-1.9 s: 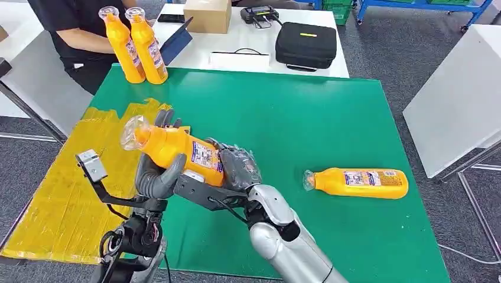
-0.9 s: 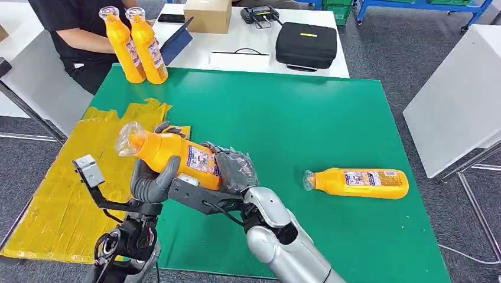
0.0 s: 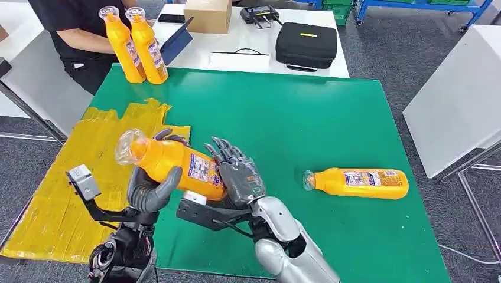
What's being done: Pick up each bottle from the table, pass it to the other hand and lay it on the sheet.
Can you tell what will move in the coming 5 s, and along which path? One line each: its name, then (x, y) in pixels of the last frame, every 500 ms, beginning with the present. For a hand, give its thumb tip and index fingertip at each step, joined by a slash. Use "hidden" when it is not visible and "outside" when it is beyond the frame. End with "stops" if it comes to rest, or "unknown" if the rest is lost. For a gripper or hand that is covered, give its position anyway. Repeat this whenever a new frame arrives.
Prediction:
orange juice bottle: (177, 164) (125, 150) (121, 158) (122, 168) (129, 182) (135, 193) (135, 195) (135, 191) (100, 134) (86, 69) (99, 48)
left robot hand: (178, 169)/(171, 131) (138, 151)/(114, 120) (145, 166)/(132, 132) (150, 181)/(146, 145) (154, 194)/(154, 158) (154, 201)/(152, 166) (113, 188)/(100, 159) (46, 203)/(50, 166) (16, 211)/(28, 169) (15, 209)/(30, 166) (17, 202)/(33, 160)
right robot hand: (190, 197)/(206, 145) (240, 188)/(253, 144) (257, 192)/(269, 144) (267, 194)/(277, 143) (265, 192)/(273, 141) (263, 193)/(272, 142) (285, 212)/(303, 161) (357, 228)/(383, 182) (390, 220)/(422, 181) (399, 209)/(429, 174) (400, 204)/(427, 171)
human hand: outside outside outside outside outside outside (105, 39)/(111, 44) (118, 131)/(112, 147) (96, 130)/(96, 152) (86, 80)/(95, 99) (97, 62)/(108, 77)

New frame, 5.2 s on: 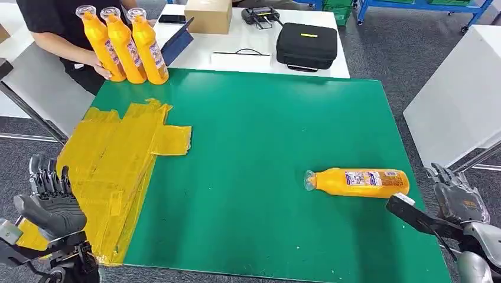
orange juice bottle: (359, 183) (359, 183) (359, 183) (359, 182) (357, 180) (356, 181) (357, 189) (345, 186) (329, 182) (313, 178) (286, 170)
left robot hand: (17, 199)/(34, 158) (16, 195)/(33, 155) (14, 191)/(31, 151) (12, 188)/(30, 148) (11, 187)/(28, 148) (14, 185)/(32, 147) (21, 181)/(39, 145) (44, 179)/(61, 146) (71, 177)/(86, 148) (97, 175)/(112, 150) (139, 181)/(140, 148)
right robot hand: (399, 202)/(426, 169) (393, 193)/(415, 162) (386, 185)/(405, 154) (381, 181)/(393, 149) (379, 192)/(376, 151) (377, 200)/(367, 158) (374, 210)/(359, 170) (361, 209)/(346, 169) (347, 206)/(332, 166) (332, 203)/(318, 162) (304, 198)/(294, 155)

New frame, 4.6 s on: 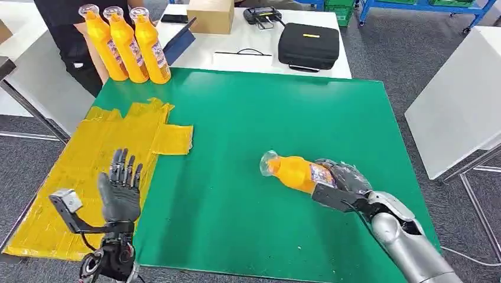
orange juice bottle: (310, 177) (280, 168) (250, 160) (235, 140) (222, 129) (202, 133) (184, 140) (183, 137) (187, 131) (185, 125) (175, 138)
left robot hand: (103, 175)/(117, 151) (148, 182)/(145, 147) (193, 189)/(173, 144) (198, 179)/(176, 131) (195, 170)/(171, 123) (194, 162)/(162, 122) (194, 153)/(157, 121) (189, 146)/(164, 113) (196, 143)/(172, 113) (196, 136)/(178, 113) (192, 147)/(182, 117)
right robot hand: (329, 202)/(315, 162) (298, 197)/(289, 153) (268, 192)/(262, 145) (246, 175)/(253, 129) (226, 168)/(243, 124) (211, 173)/(225, 130) (201, 179)/(209, 135) (201, 173)/(207, 131) (204, 170)/(212, 126) (201, 164)/(210, 122) (195, 172)/(199, 128)

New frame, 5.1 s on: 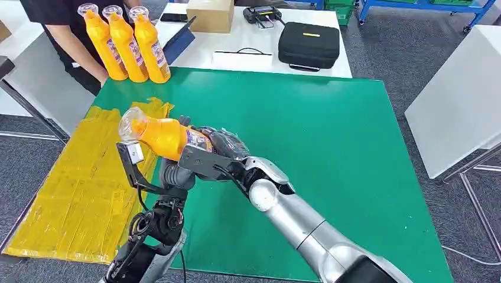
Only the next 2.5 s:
orange juice bottle: (173, 141) (171, 142) (166, 146) (140, 159) (119, 165) (123, 167)
left robot hand: (192, 149)/(182, 118) (190, 150)/(185, 122) (185, 152)/(181, 127) (161, 156)/(145, 135) (140, 160)/(122, 141) (135, 181)/(127, 142)
right robot hand: (193, 174)/(197, 129) (193, 176)/(194, 129) (192, 180)/(193, 133) (202, 180)/(207, 142) (225, 169)/(228, 138) (263, 177)/(263, 135)

